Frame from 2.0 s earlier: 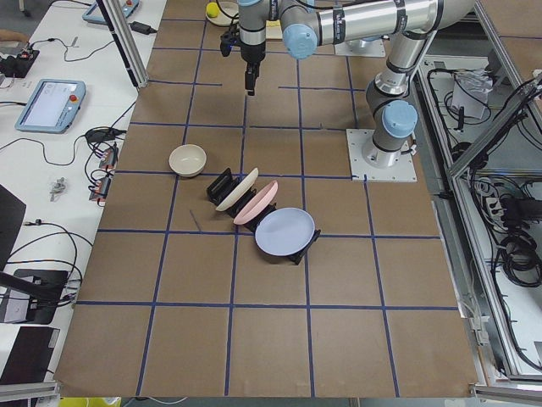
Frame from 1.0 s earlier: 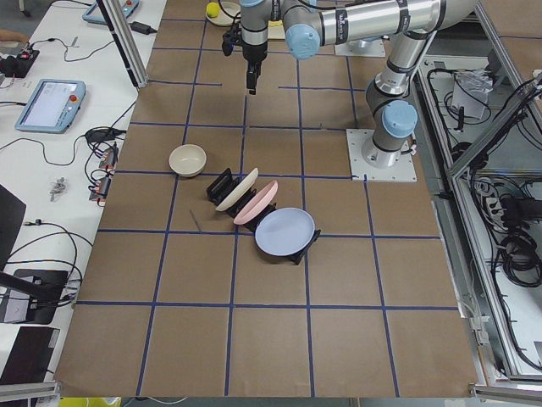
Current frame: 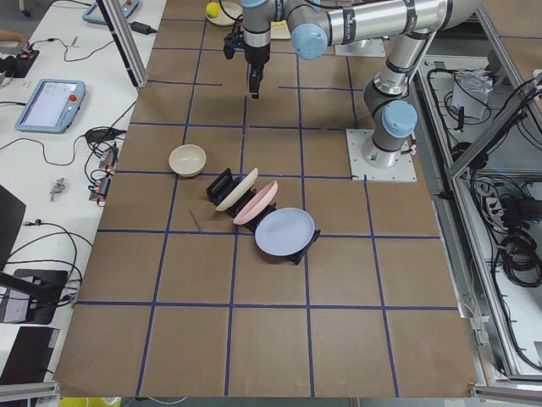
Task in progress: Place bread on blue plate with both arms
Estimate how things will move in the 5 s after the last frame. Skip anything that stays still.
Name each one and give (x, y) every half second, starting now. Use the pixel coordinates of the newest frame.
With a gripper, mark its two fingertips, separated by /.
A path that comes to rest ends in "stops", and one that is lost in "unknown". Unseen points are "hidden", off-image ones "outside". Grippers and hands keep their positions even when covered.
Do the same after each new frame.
yellow bread: (274, 19) hidden hidden (274, 19) (274, 19) (274, 19) (272, 18) (265, 9) (262, 3) hidden hidden
robot's left gripper: (256, 99)/(259, 81) (271, 142)/(273, 120) (290, 181)/(291, 153) (300, 206)/(299, 177) (296, 233)/(295, 204) (300, 259)/(299, 230) (294, 264)/(293, 236) (284, 268)/(283, 241) (280, 267)/(280, 241) (280, 258)/(280, 248) (279, 250)/(279, 247)
robot's right gripper: outside (260, 13)/(265, 4) (264, 17)/(268, 8) (271, 23)/(273, 14) (271, 22)/(271, 12) (271, 23)/(270, 14) (271, 23)/(271, 18) (267, 17)/(266, 16) outside outside outside

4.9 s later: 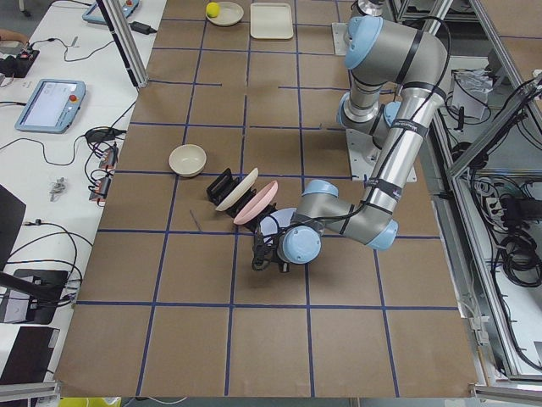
blue plate: (286, 228) (299, 190) (307, 153) (302, 120) (285, 103) (267, 85) (258, 81) (251, 80) (244, 80) stops
robot's left gripper: (279, 251)/(279, 248) (287, 229)/(286, 227) (305, 177)/(304, 174) (287, 144)/(287, 141) (261, 128)/(261, 126) (258, 105)/(258, 103) (250, 94)/(250, 92) (240, 96)/(240, 94) (241, 91)/(240, 86) (244, 96)/(240, 76) (238, 114)/(240, 94)
robot's right gripper: outside outside outside outside outside outside outside outside outside (264, 5)/(264, 3) (263, 21)/(263, 20)

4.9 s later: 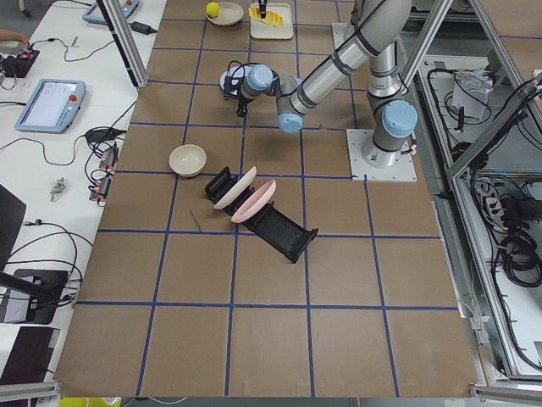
yellow bread: (266, 17) (258, 31) hidden hidden hidden hidden (247, 86) stops
robot's left gripper: (238, 112)/(239, 92) (234, 127)/(239, 107) (236, 120)/(242, 99) (242, 101)/(246, 80) (255, 81)/(255, 60) (258, 80)/(255, 60) (265, 76)/(259, 57) (274, 83)/(267, 64) (274, 96)/(268, 79) (263, 94)/(257, 78) (263, 95)/(257, 78)
robot's right gripper: (263, 19)/(263, 18) (254, 34)/(254, 33) (249, 55)/(249, 54) (248, 68)/(248, 67) (247, 72)/(246, 70) (248, 75)/(246, 67) (246, 73)/(243, 59) (233, 34)/(232, 20) outside outside outside

